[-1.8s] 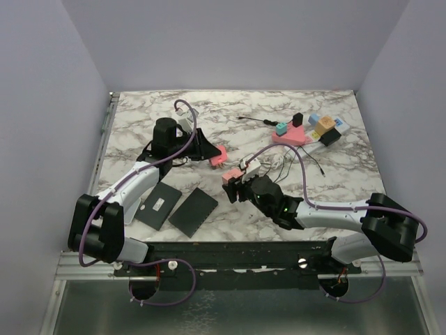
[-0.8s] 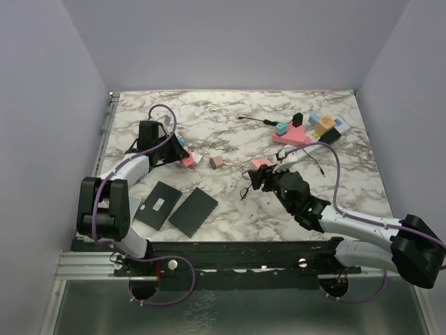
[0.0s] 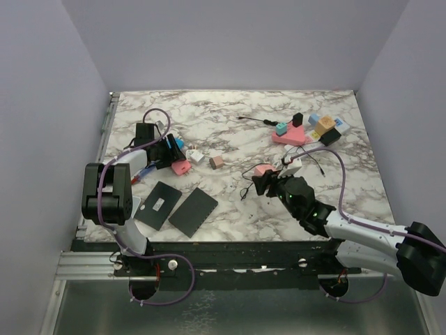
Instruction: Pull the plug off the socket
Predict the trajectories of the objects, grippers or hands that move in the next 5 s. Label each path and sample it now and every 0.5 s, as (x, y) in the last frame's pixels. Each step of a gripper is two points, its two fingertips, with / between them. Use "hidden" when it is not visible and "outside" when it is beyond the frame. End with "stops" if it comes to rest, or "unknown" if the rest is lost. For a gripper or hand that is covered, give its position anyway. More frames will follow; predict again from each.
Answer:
pink cube socket: (264, 173) (243, 173) (220, 171) (210, 175) stops
pink triangular socket: (291, 135) (291, 135) (291, 135) (291, 135) (291, 135) (291, 135) (291, 135) (291, 135) (282, 139) (270, 143) (253, 154)
teal plug: (281, 128) (281, 128) (281, 128) (281, 128) (281, 128) (281, 128) hidden (281, 128) (272, 132) (261, 137) (244, 149)
small black plug: (298, 119) (298, 119) (298, 119) (298, 119) (298, 119) (298, 119) (298, 119) (298, 119) (289, 123) (278, 128) (259, 137)
white power strip: (319, 140) (319, 140) (319, 140) (319, 140) (319, 140) (319, 140) (319, 140) (319, 140) (311, 143) (301, 147) (284, 153)
orange cube adapter: (325, 126) (325, 126) (325, 126) (325, 126) (325, 126) (325, 126) (325, 126) (325, 126) (316, 129) (306, 133) (288, 140)
light blue plug: (314, 119) (314, 119) (314, 119) (314, 119) (314, 119) (314, 119) (314, 119) (314, 119) (306, 123) (296, 127) (278, 134)
black power adapter: (330, 137) (330, 137) (330, 137) (330, 137) (330, 137) (330, 137) (330, 137) (330, 137) (322, 140) (312, 145) (295, 150)
thin black cable: (273, 173) (273, 173) (273, 173) (273, 173) (273, 173) (273, 173) (273, 173) (273, 173) (263, 179) (250, 186) (238, 198)
robot's left gripper: (173, 163)/(185, 157) (152, 146)/(170, 140) (150, 141)/(167, 135) (151, 140)/(168, 135) (152, 141)/(170, 135) (153, 141)/(171, 135) (156, 141)/(174, 137) (159, 143)/(177, 138) (161, 143)/(178, 139) (162, 144)/(179, 140) (171, 145)/(188, 143)
robot's right gripper: (254, 176)/(268, 173) (240, 178)/(254, 173) (211, 176)/(223, 170) (206, 182)/(219, 177) (199, 180)/(217, 173) (203, 174)/(221, 167) (253, 150)/(275, 151) (278, 157)/(295, 167) (280, 160)/(291, 167) (277, 166)/(278, 166) (247, 185)/(249, 186)

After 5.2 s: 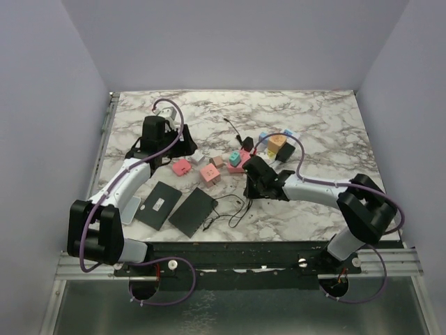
pink triangular socket: (243, 163) (247, 170) stops
teal plug: (235, 158) (237, 169) (237, 169) (237, 169) (238, 169) (240, 169) hidden hidden hidden hidden hidden
thin black cable: (234, 207) (244, 214) stops
robot's left gripper: (179, 148)/(197, 146) (197, 155)/(214, 157) (199, 156)/(216, 158) (199, 156)/(216, 158) (203, 158)/(220, 160) (223, 158)/(239, 163) (231, 166)/(249, 173) (238, 166)/(245, 170) (237, 166)/(243, 169) (239, 167)/(244, 170) (241, 168)/(246, 171)
robot's right gripper: (247, 194)/(249, 194) (243, 184)/(266, 184) (259, 165)/(281, 170) (261, 170)/(279, 176) (264, 171)/(276, 177) (268, 171)/(277, 176) stops

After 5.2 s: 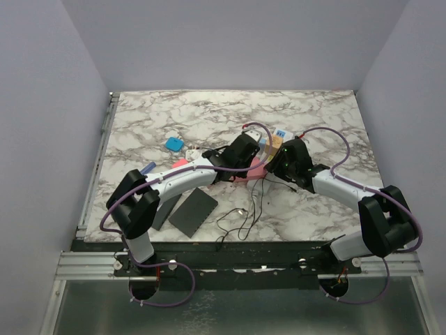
robot's right gripper: (268, 169)/(277, 174) (268, 169)/(277, 173) (268, 169)/(276, 174) (266, 169)/(275, 173) (266, 168)/(275, 173) (264, 168)/(273, 172) (261, 171)/(270, 175) (260, 172)/(268, 175) stops

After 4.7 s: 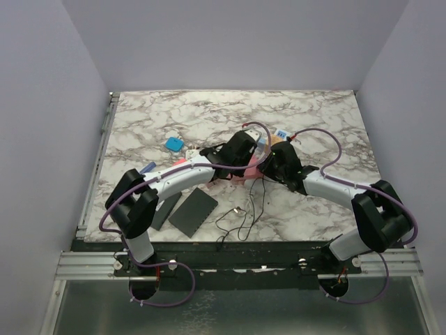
teal plug: hidden (236, 168) hidden (234, 167) (234, 166) hidden hidden hidden hidden (188, 169) (190, 176)
robot's left gripper: (238, 166)/(243, 169) (236, 164)/(241, 166) (238, 165)/(243, 169) (235, 163)/(241, 166) (233, 162)/(239, 164) (235, 163)/(240, 165) (239, 160)/(244, 162) (237, 156)/(242, 158) (197, 140)/(202, 140) (186, 168)/(191, 167) (188, 172)/(194, 172)

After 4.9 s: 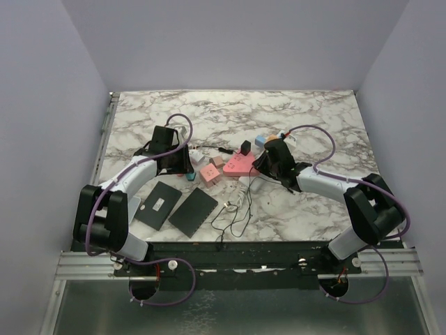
robot's left gripper: (188, 171)/(193, 170) (185, 173)/(194, 172) (181, 172)/(193, 172) (190, 149)/(203, 151) (237, 136)/(250, 141) (243, 142)/(255, 149) (243, 144)/(251, 148) stops

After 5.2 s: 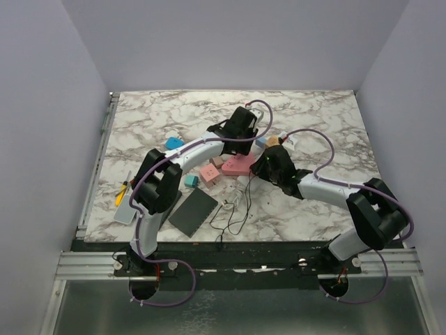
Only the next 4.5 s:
pink triangular socket: (239, 165) (239, 165) (237, 164) (234, 162) (233, 162) stops
small black plug: (245, 148) (245, 148) (245, 149) (240, 146) (238, 146) (239, 147) (237, 146) stops
orange cube adapter: (273, 144) (273, 144) (271, 144) (268, 143) (265, 141) stops
light blue plug: (261, 142) (261, 142) (259, 141) (256, 140) (254, 139) (253, 138) stops
robot's left gripper: (244, 148)/(249, 150) (244, 148)/(250, 151) (243, 147)/(248, 150) (239, 145)/(244, 148) (238, 145)/(243, 147) stops
robot's right gripper: (252, 170)/(259, 173) (252, 175)/(258, 177) (251, 175)/(256, 177) (248, 173)/(253, 175) (248, 172)/(252, 174) stops

